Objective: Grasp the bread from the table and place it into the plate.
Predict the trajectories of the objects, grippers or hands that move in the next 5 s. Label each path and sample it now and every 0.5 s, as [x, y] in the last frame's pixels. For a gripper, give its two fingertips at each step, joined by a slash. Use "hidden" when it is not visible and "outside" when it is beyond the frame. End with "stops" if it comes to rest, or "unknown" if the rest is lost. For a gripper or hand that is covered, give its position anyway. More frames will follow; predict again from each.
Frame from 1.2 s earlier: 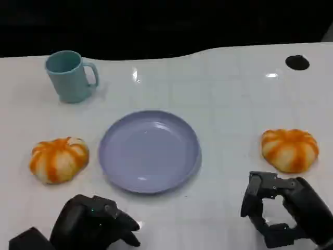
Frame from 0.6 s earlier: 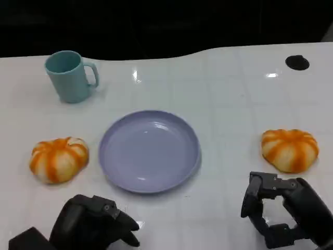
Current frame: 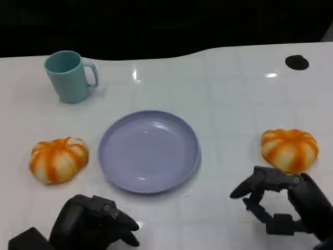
orange striped bread roll: [290, 151] [290, 151] [290, 151] [290, 151] [289, 150] [282, 149] [266, 148] [243, 148] [199, 147] [166, 144] [147, 154]
right gripper: [243, 199]/[231, 196] [260, 185]/[244, 152] [284, 186]/[267, 131] [284, 182]/[268, 129] [287, 178]/[273, 133] [281, 174]/[267, 136] [268, 173]/[253, 140] [247, 174]/[231, 144] [206, 172]/[188, 146] [172, 166]/[154, 141] [163, 162]/[142, 128]

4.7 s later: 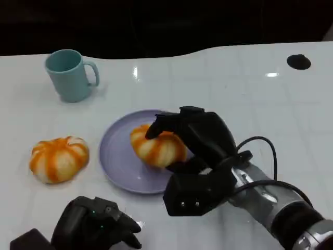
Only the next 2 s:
orange striped bread roll: [159, 146] [140, 160] [146, 165] stops
right gripper: [166, 167]/[146, 137] [161, 158]/[140, 121] [181, 174]/[162, 129] [228, 190]/[211, 179] [250, 204]/[238, 208]

